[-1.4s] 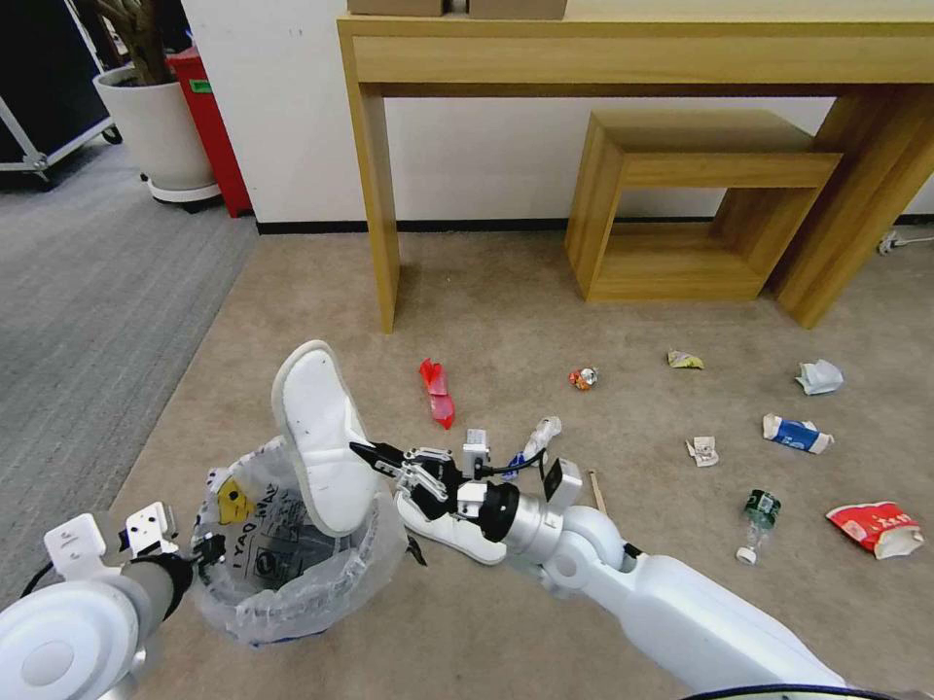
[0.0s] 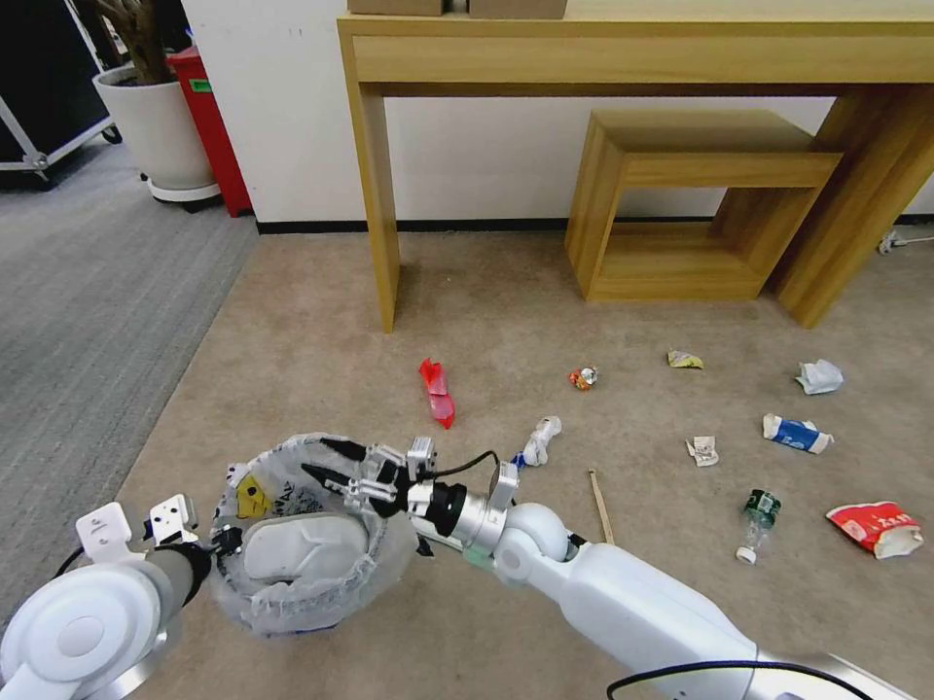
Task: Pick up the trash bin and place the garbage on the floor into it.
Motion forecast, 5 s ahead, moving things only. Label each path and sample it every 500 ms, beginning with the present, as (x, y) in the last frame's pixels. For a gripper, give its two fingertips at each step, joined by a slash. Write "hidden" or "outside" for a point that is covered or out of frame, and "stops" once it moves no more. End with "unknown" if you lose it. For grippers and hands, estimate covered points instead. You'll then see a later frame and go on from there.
trash bin with plastic liner: (314, 535) (313, 533) (312, 531) (308, 530) (299, 531) (299, 539) (297, 544) (298, 551) stops
white slipper: (304, 550) (302, 548) (300, 545) (295, 544) (286, 545) (285, 555) (284, 560) (286, 566) stops
white slipper: (452, 524) (452, 524) (452, 524) (452, 524) (452, 524) (452, 524) (452, 524) (452, 522) (450, 517) (447, 512) (438, 483)
robot's left gripper: (239, 534)/(239, 534) (242, 532)/(242, 532) (246, 528)/(247, 528) (233, 531)/(233, 531) (224, 534)/(225, 533) (223, 541)/(223, 540) (221, 546)/(221, 546) (225, 553)/(225, 553) stops
robot's right gripper: (329, 435)/(310, 462) (458, 340)/(420, 363) (499, 390)/(460, 406) (468, 441)/(437, 468) (436, 472)/(407, 505) (426, 484)/(399, 519) (441, 483)/(413, 516) (443, 493)/(415, 526) (440, 501)/(416, 529) (435, 503)/(425, 514) (429, 481)/(429, 481)

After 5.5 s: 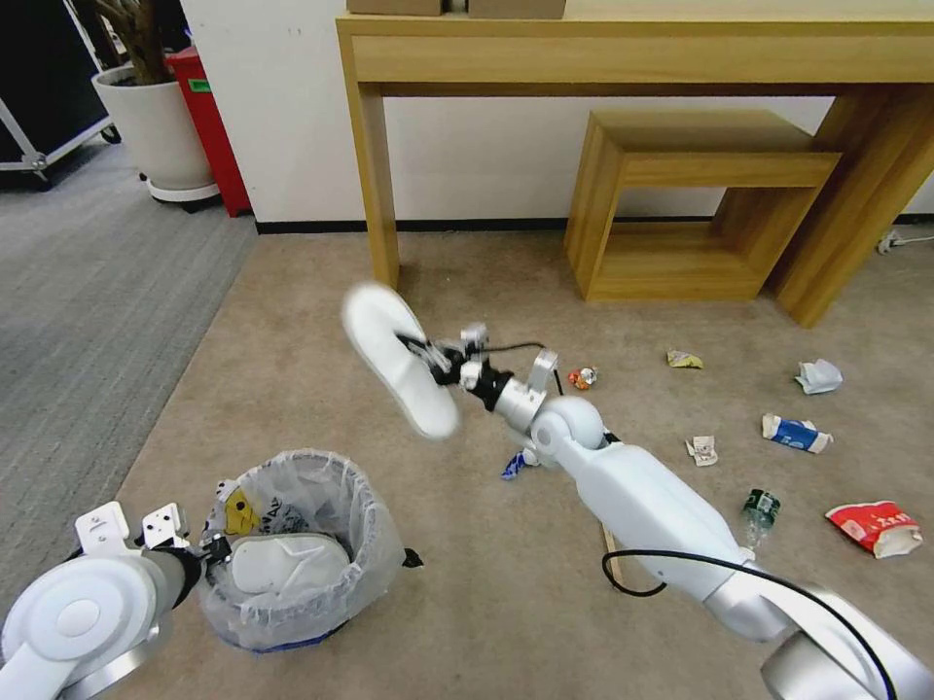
trash bin with plastic liner: (301, 551) (302, 551) (306, 553) (306, 555) (305, 554) (302, 552) (310, 551) (324, 556) (329, 564) (333, 571) (333, 578)
white slipper: (289, 564) (292, 564) (295, 568) (296, 570) (293, 571) (291, 568) (299, 566) (311, 570) (316, 578) (320, 586) (320, 592)
white slipper: (400, 360) (238, 449) (243, 482) (265, 513) (280, 527) (287, 530) (297, 530) (311, 535) (315, 542) (318, 550) (320, 556)
robot's left gripper: (227, 550)/(227, 550) (230, 547)/(230, 547) (232, 553)/(232, 553) (234, 556)/(234, 555) (231, 555)/(231, 555) (226, 551)/(227, 551) (234, 544)/(234, 544) (255, 543)/(256, 542) (263, 552)/(263, 551) (259, 564)/(260, 564) (260, 574)/(260, 574)
robot's right gripper: (395, 329)/(395, 329) (240, 417)/(240, 418) (234, 447)/(234, 447) (251, 484)/(251, 484) (269, 455)/(253, 485) (405, 298)/(360, 320) (611, 334)/(559, 343) (710, 402)/(647, 406) (715, 468)/(657, 467) (677, 508)/(627, 505) (639, 514)/(592, 513)

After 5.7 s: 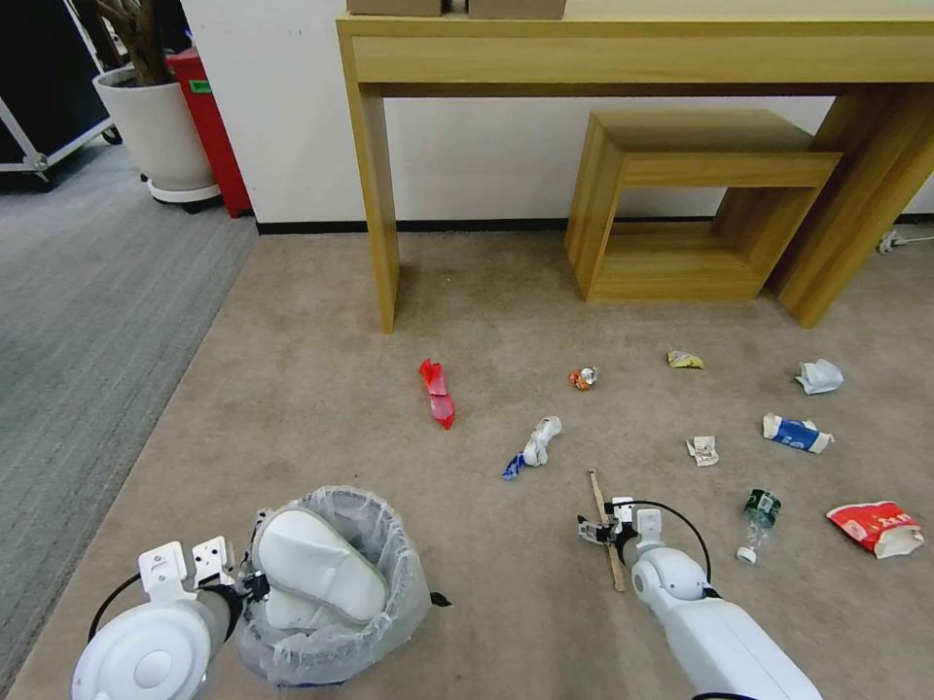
trash bin with plastic liner: (333, 586) (333, 586) (335, 587) (337, 588) (334, 573) (333, 542) (332, 534) (331, 532) (331, 529) (324, 534) (318, 538)
white slipper: (321, 601) (321, 601) (324, 603) (325, 604) (321, 587) (317, 559) (316, 552) (316, 550) (317, 547) (309, 550) (306, 556)
white slipper: (321, 564) (320, 566) (321, 567) (323, 567) (318, 552) (316, 520) (314, 512) (313, 509) (315, 506) (306, 510) (301, 516)
wooden stick: (607, 531) (607, 531) (605, 531) (604, 531) (601, 533) (601, 537) (595, 485) (549, 411) (448, 327) (293, 395) (239, 461)
robot's left gripper: (260, 580)/(261, 580) (259, 583)/(260, 583) (259, 585)/(259, 585) (261, 590)/(262, 590) (257, 575)/(257, 575) (259, 543)/(259, 542) (251, 527)/(252, 527) (253, 527)/(253, 527) (255, 527)/(255, 527) (242, 528)/(242, 528) (242, 535)/(242, 535)
robot's right gripper: (625, 516)/(579, 516) (615, 518)/(570, 518) (612, 517)/(577, 516) (603, 512)/(588, 512) (594, 513)/(594, 513) (594, 515)/(593, 515) (600, 511)/(600, 511) (569, 353)/(569, 354) (438, 308)/(438, 308) (227, 373)/(227, 373) (220, 463)/(220, 464)

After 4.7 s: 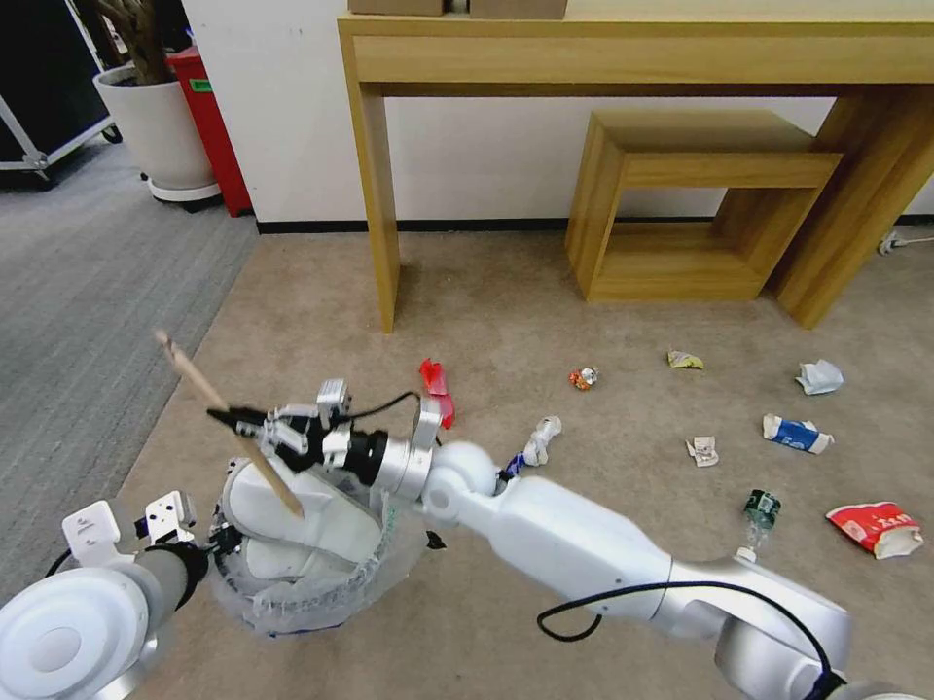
trash bin with plastic liner: (321, 535) (317, 540) (318, 544) (317, 547) (318, 551) (320, 556) (321, 556) (321, 557) (321, 554) stops
white slipper: (306, 551) (305, 559) (305, 563) (304, 565) (305, 569) (307, 574) (308, 574) (306, 576) (306, 570) (308, 566) (311, 562)
white slipper: (302, 512) (301, 519) (301, 525) (301, 527) (302, 531) (304, 535) (305, 534) (305, 535) (306, 532) (308, 529) (311, 526)
wooden stick: (231, 423) (245, 487) (255, 486) (281, 494) (290, 500) (279, 501) (287, 520) (292, 557) (296, 553) (299, 549) (302, 547)
robot's left gripper: (241, 531)/(242, 531) (242, 539)/(242, 539) (242, 544)/(242, 544) (239, 546)/(239, 546) (241, 551)/(241, 551) (242, 553)/(242, 553) (244, 554)/(244, 554) (242, 556)/(242, 556) (244, 550)/(245, 550) (251, 547)/(251, 547) (250, 539)/(250, 539)
robot's right gripper: (212, 413)/(212, 413) (226, 473)/(226, 473) (238, 482)/(238, 482) (258, 455)/(258, 456) (271, 490)/(271, 491) (259, 492)/(259, 492) (269, 477)/(261, 495) (296, 410)/(266, 454) (526, 300)/(475, 319) (648, 366)/(589, 376) (709, 432)/(641, 433)

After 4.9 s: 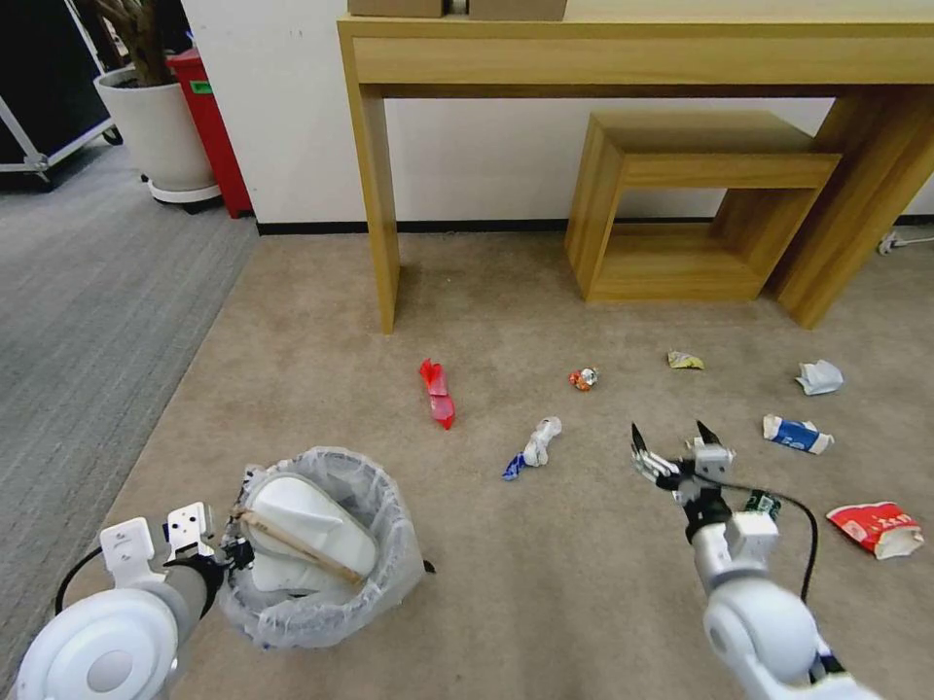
trash bin with plastic liner: (323, 548) (330, 545) (331, 545) (331, 548) (331, 553) (330, 559) (332, 565) (332, 567) (331, 570) (330, 573) (328, 580)
white slipper: (309, 563) (317, 560) (319, 559) (318, 564) (317, 568) (317, 573) (319, 579) (318, 582) (317, 585) (317, 589) (315, 595)
white slipper: (309, 526) (317, 526) (319, 526) (317, 529) (317, 533) (318, 538) (321, 544) (319, 547) (317, 550) (317, 554) (317, 560)
wooden stick: (301, 547) (306, 548) (308, 546) (307, 550) (307, 555) (308, 560) (310, 566) (307, 568) (306, 571) (306, 575) (306, 580)
twisted white and blue wrapper: (534, 446) (534, 446) (535, 450) (539, 469) (543, 496) (546, 526) (546, 526) (546, 526) (548, 544) (550, 566) (552, 570)
robot's left gripper: (248, 539)/(249, 539) (258, 537)/(258, 537) (258, 537)/(258, 537) (257, 542)/(257, 542) (257, 546)/(257, 546) (257, 551)/(257, 551) (260, 556)/(261, 556) (258, 559)/(258, 559) (256, 562)/(256, 562) (256, 565)/(257, 565) (255, 571)/(256, 571)
robot's right gripper: (699, 423)/(633, 425) (711, 460)/(640, 455) (687, 469)/(616, 465) (666, 465)/(597, 465) (663, 457)/(594, 457) (658, 452)/(588, 454) (653, 454)/(584, 457) (646, 453)/(578, 458) stops

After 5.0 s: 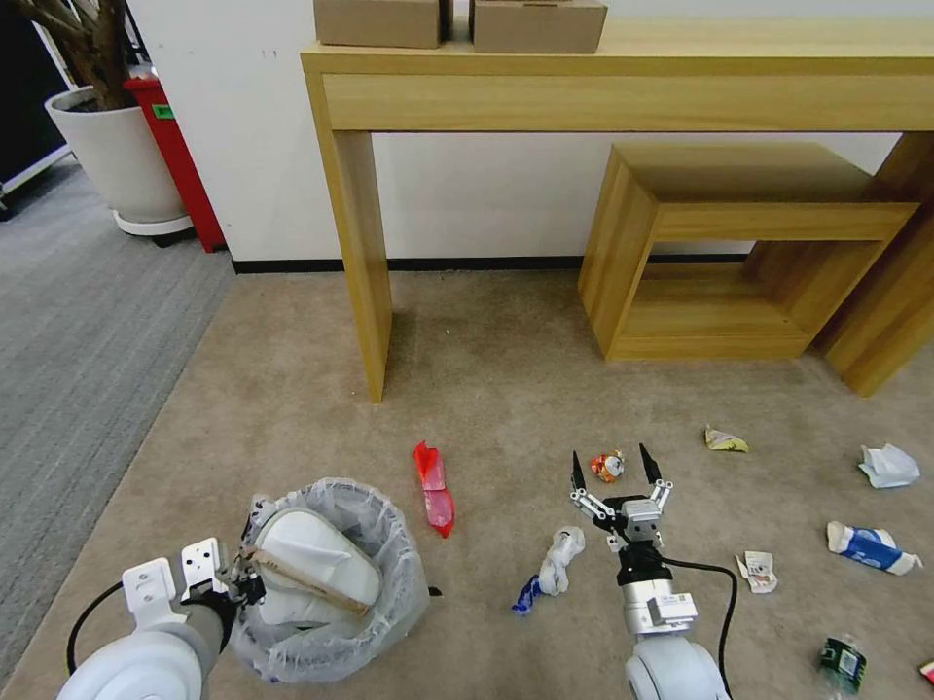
trash bin with plastic liner: (328, 580) (328, 582) (327, 585) (325, 588) (322, 591) (317, 595) (313, 599) stops
white slipper: (315, 595) (315, 596) (312, 599) (310, 602) (307, 606) (302, 610) (297, 615) stops
white slipper: (317, 560) (315, 561) (314, 564) (312, 568) (308, 571) (304, 575) (300, 578) stops
wooden stick: (306, 580) (305, 582) (304, 585) (301, 589) (298, 593) (294, 596) (290, 600) stops
twisted white and blue wrapper: (552, 570) (552, 570) (560, 569) (582, 570) (591, 570) stops
robot's left gripper: (255, 571)/(256, 571) (254, 573)/(255, 573) (253, 575)/(253, 575) (250, 580)/(251, 580) (251, 571)/(252, 571) (245, 573)/(245, 573) (238, 588)/(238, 588) (234, 594)/(234, 594) (235, 598)/(235, 598) stops
robot's right gripper: (642, 448)/(575, 455) (636, 449)/(570, 457) (630, 448)/(565, 457) (632, 448)/(567, 456) (671, 443)/(606, 441) (689, 514)/(629, 503) (666, 552)/(609, 549) (626, 555)/(575, 551) (608, 557)/(558, 553) (607, 565)/(571, 561) (599, 563)/(591, 562)

